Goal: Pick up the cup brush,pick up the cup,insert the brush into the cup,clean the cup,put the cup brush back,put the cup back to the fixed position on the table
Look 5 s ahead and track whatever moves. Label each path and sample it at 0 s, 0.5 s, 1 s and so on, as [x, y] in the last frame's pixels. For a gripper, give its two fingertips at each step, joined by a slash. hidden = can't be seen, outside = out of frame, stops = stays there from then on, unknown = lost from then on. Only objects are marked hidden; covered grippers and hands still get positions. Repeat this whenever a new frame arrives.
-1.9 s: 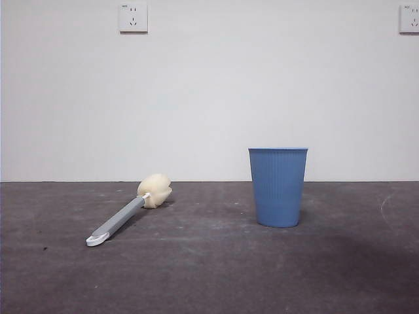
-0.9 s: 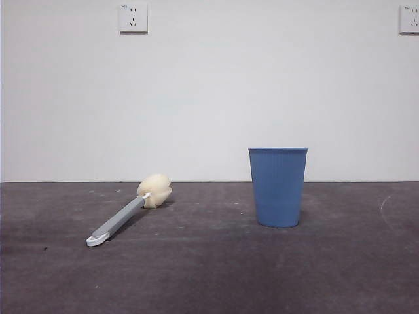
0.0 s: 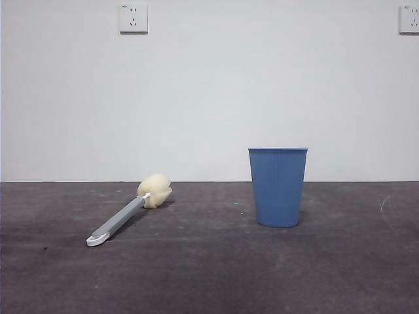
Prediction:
cup brush with gray handle and cream sponge head: [132, 209] [132, 209] [132, 209] [132, 209] [135, 209] [139, 172] [122, 60] [101, 28] [96, 26] stops
left gripper: outside [71, 150]/[132, 147] [74, 188]/[136, 191] [80, 226]/[133, 232] [90, 231]/[119, 237] [97, 192]/[114, 197] [72, 79]/[89, 80] [46, 48]/[62, 45] [39, 48]/[55, 44] stops
right gripper: outside outside outside outside outside outside [342, 41]/[390, 92] [303, 139]/[353, 169] [263, 187]/[312, 200] [248, 200]/[292, 207] [256, 193]/[287, 198]

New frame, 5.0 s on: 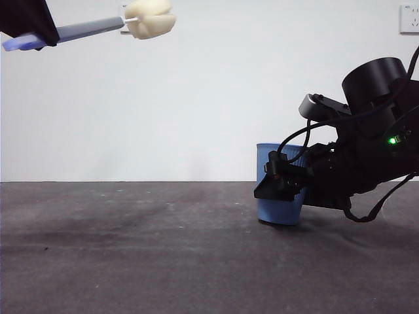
cup brush with gray handle and cream sponge head: [96, 27] [98, 56] [120, 94] [158, 122] [195, 142] [182, 149] [159, 145] [216, 157] [155, 153] [95, 107] [121, 148]
blue ribbed plastic cup: [282, 183] [298, 135] [335, 129] [334, 126] [312, 142] [299, 154] [298, 154] [302, 154] [298, 150] [289, 128] [301, 41]
left gripper: [39, 48]/[54, 44] [7, 70]/[20, 71] [1, 101]/[14, 107] [39, 128]/[54, 137] [87, 139]/[104, 150] [65, 140]/[78, 151] [31, 134]/[44, 145] [114, 156]/[132, 167] [29, 152]/[47, 163] [4, 109]/[6, 114] [65, 162]/[78, 166]
right gripper: [255, 194]/[286, 200] [275, 157]/[309, 155] [337, 163]/[351, 152] [352, 164]/[339, 147] [338, 180]/[319, 162] [327, 192]/[308, 173] [325, 192]/[306, 173] [331, 192]/[312, 173] [322, 190]/[306, 171] [291, 167]/[303, 154] [276, 53]/[324, 58]

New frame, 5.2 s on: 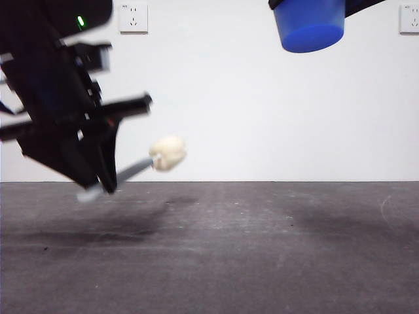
cup brush with gray handle and cream sponge head: [136, 168] [141, 206] [143, 210] stops
blue ribbed plastic cup: [306, 5] [316, 8] [317, 12] [284, 17] [254, 114] [258, 171] [263, 182] [263, 183] [265, 185] stops
left gripper: [94, 187]/[112, 192] [104, 228]/[122, 233] [108, 234]/[128, 236] [86, 202]/[134, 196] [23, 71]/[74, 47] outside outside outside outside outside outside
right gripper: [271, 6]/[333, 18] [278, 9]/[342, 21] [280, 14]/[344, 25] [252, 25]/[308, 33] [230, 134]/[273, 132] [237, 188]/[272, 186] [240, 197]/[275, 198] [241, 200]/[276, 198] [249, 220]/[299, 215] [276, 191]/[333, 194] outside

